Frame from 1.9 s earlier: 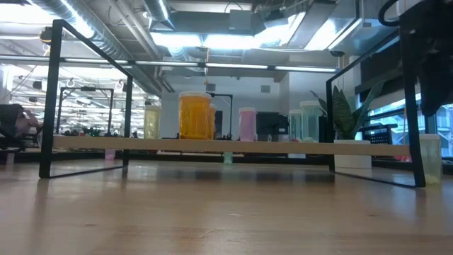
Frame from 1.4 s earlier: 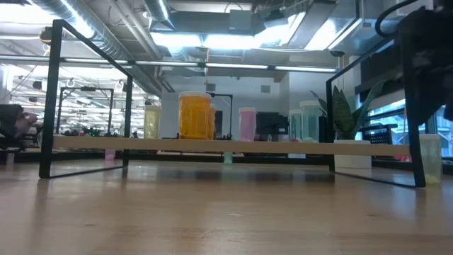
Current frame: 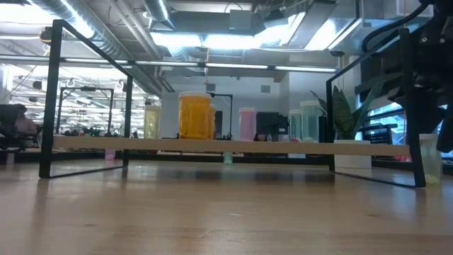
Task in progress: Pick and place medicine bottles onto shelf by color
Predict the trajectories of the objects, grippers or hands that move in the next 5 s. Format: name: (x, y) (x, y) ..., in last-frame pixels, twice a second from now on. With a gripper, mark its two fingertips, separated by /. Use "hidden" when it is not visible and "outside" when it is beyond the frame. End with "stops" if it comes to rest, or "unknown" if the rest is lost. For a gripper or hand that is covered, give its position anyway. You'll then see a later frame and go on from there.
yellow medicine bottle: (429, 159) (429, 159) (439, 145) (444, 75) (396, 41) (318, 53) (239, 64) (194, 121) (183, 157) (187, 157) (192, 157)
robot's right gripper: (447, 145)/(414, 144) (437, 145)/(417, 144) (444, 138)/(428, 140) outside outside outside (236, 0)/(229, 23) (200, 109)/(198, 114) (187, 130)/(184, 130) (192, 132)/(186, 132) (226, 25)/(208, 53)

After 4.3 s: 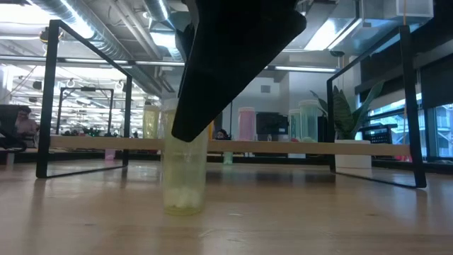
robot's left gripper: outside outside outside outside (171, 46)/(169, 12) (189, 92)/(189, 73) (198, 96)/(201, 77) (203, 95)/(203, 76) (192, 117)/(187, 108) (198, 148)/(193, 147) (197, 149)/(195, 149)
robot's right gripper: (189, 131)/(184, 131) (213, 93)/(201, 102) outside outside outside outside outside outside outside outside outside

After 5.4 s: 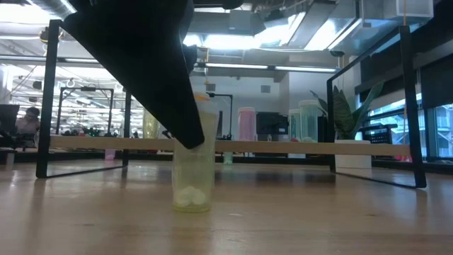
yellow medicine bottle: (195, 157) (194, 121) (200, 25) hidden (149, 2) (145, 57) (148, 94) (147, 113) stops
robot's left gripper: (199, 148)/(198, 146) (195, 120)/(193, 115) (200, 4)/outside outside outside (147, 54)/(153, 52) (147, 93)/(147, 92) (148, 112)/(149, 113) stops

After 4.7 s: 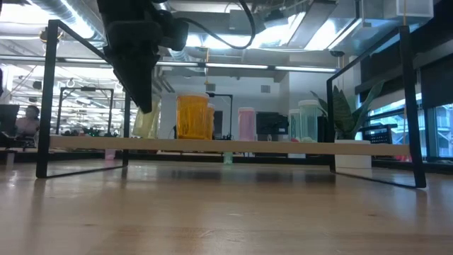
yellow medicine bottle: (147, 116) (148, 117) (148, 117) (146, 114) (143, 111) (141, 108) (142, 108) (142, 110) (141, 112) stops
robot's left gripper: (147, 113)/(149, 113) (150, 112)/(152, 112) (150, 112)/(152, 112) (146, 113)/(149, 113) (149, 101)/(151, 100) (142, 103)/(143, 103) (143, 105)/(144, 104) (144, 106)/(144, 106) (143, 109)/(143, 109) stops

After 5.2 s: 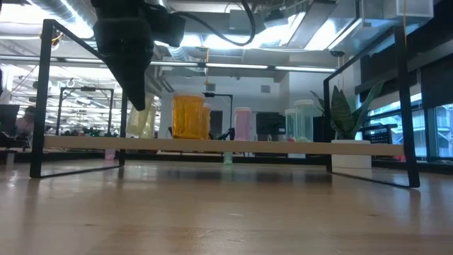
robot's left gripper: (142, 110)/(142, 110) (142, 110)/(143, 110) (141, 110)/(142, 111) (143, 105)/(144, 106) (150, 74)/(152, 71) (106, 3)/outside outside outside outside outside outside

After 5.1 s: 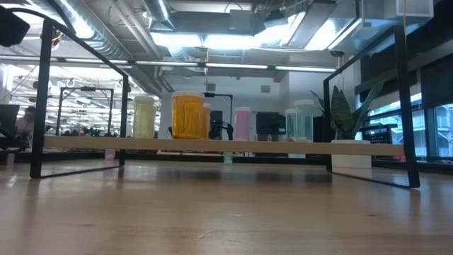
pink medicine bottle: hidden hidden hidden hidden hidden hidden hidden (234, 19) (239, 58) (243, 98) (243, 109)
robot's left gripper: outside outside outside outside outside outside outside (231, 7)/outside (245, 59)/(241, 56) (242, 90)/(238, 89) (242, 98)/(239, 96)

